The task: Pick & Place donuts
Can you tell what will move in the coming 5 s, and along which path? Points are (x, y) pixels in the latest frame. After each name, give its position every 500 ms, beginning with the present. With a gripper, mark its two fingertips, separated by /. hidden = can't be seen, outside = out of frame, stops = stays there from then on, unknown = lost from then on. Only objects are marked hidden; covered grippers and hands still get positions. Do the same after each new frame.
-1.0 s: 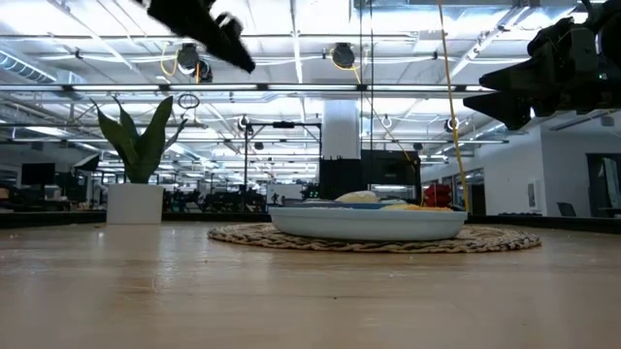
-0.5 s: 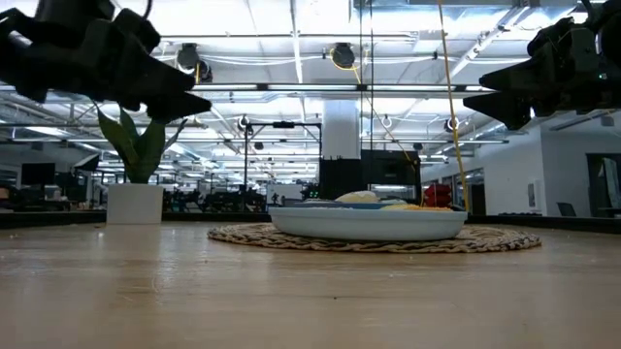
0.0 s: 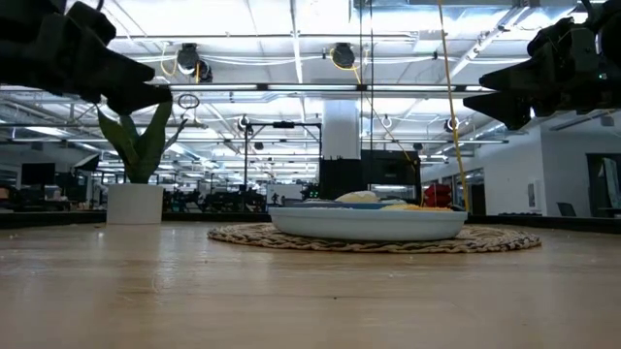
robot's left gripper: (175, 97)/(158, 77) (164, 107)/(148, 88) stops

